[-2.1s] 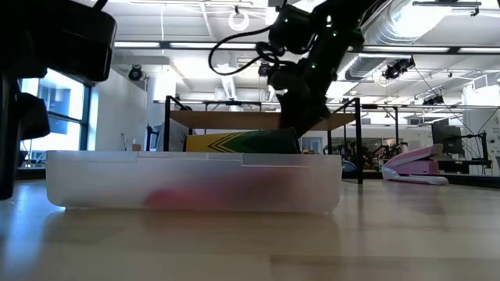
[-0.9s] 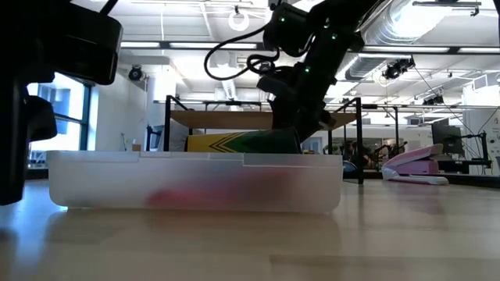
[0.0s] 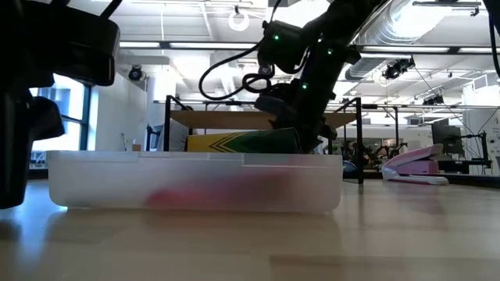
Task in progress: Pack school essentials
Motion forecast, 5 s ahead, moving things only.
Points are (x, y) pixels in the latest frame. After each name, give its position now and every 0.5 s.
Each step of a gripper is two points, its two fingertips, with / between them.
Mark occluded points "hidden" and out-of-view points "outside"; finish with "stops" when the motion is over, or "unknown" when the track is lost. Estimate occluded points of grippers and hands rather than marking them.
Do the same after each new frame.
translucent pencil case with orange lid: (196, 181) (198, 182) (195, 181) (197, 174) (198, 166) (198, 162) (210, 156) (223, 151) (237, 149) (246, 144) (250, 142)
yellow and green crayon box: (244, 145) (245, 145) (244, 144) (242, 144) (241, 144) (239, 144) (246, 143) (254, 144) (265, 147) (272, 149) (275, 150)
robot's left gripper: (10, 208)/outside (44, 205)/(38, 199) (43, 205)/(39, 198) (40, 206)/(37, 199) (40, 206)/(39, 198) (49, 206)/(50, 199) (57, 205)/(60, 199) (90, 198)/(99, 190) (130, 191)/(143, 183) (151, 186)/(166, 179) (156, 186)/(171, 180)
robot's right gripper: (275, 168)/(283, 170) (282, 172)/(287, 172) (280, 155)/(284, 157) (280, 141)/(284, 143) (280, 122)/(283, 124) (282, 109)/(285, 111) (285, 88)/(288, 92) (287, 92)/(289, 94) (295, 98)/(298, 99) (297, 99)/(299, 99) (302, 98)/(303, 98)

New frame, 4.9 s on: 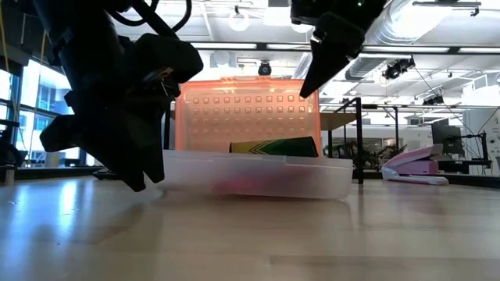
translucent pencil case with orange lid: (250, 142) (252, 140) (255, 137) (256, 137) (261, 138) (268, 140) (272, 148) (276, 163) stops
yellow and green crayon box: (274, 150) (276, 150) (277, 150) (277, 149) (283, 150) (289, 151) (291, 152) (299, 153) stops
robot's left gripper: (156, 186)/(171, 179) (156, 186)/(171, 180) (157, 187)/(173, 180) (155, 188)/(171, 181) (173, 183)/(190, 174) (182, 181)/(199, 172) (206, 171)/(223, 160) (205, 171)/(222, 160) (195, 174)/(210, 162) (203, 116)/(212, 100) (220, 117)/(227, 108)
robot's right gripper: (302, 99)/(303, 99) (308, 91)/(309, 91) (312, 86)/(312, 89) (317, 84)/(317, 89) (317, 86)/(313, 88) (331, 90)/(325, 91) (333, 92)/(323, 91) (341, 89)/(333, 94) (346, 88)/(339, 95) (312, 66)/(319, 83) (310, 103)/(317, 109)

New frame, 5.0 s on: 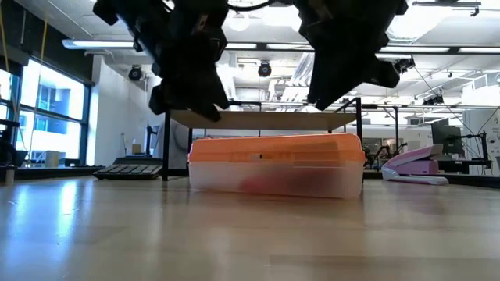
translucent pencil case with orange lid: (277, 165) (277, 166) (284, 167) stops
robot's left gripper: (220, 117)/(227, 108) (205, 134)/(211, 128) (203, 153)/(209, 148) (182, 160)/(187, 154) (182, 154)/(187, 146) (196, 77)/(199, 63) (175, 5)/outside (134, 17)/(133, 15) (114, 32)/(114, 32) (104, 31)/(104, 31) (107, 43)/(107, 43)
robot's right gripper: (310, 103)/(317, 109) (317, 135)/(317, 135) (327, 144)/(327, 144) (329, 146)/(330, 146) (330, 135)/(330, 135) (314, 104)/(314, 104) (275, 46)/(275, 46) (267, 37)/(267, 37) (272, 15)/(272, 15) outside outside

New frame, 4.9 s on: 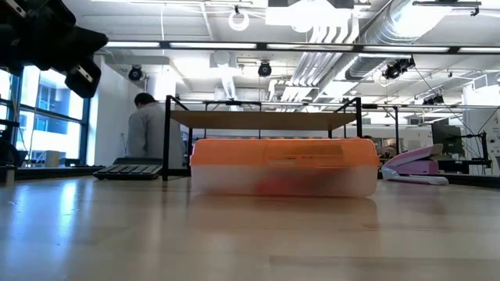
robot's left gripper: (105, 37)/(105, 37) (112, 48)/(112, 48) stops
robot's right gripper: outside outside outside (396, 22)/(396, 22) (391, 56)/(391, 56) (389, 73)/(389, 73) stops

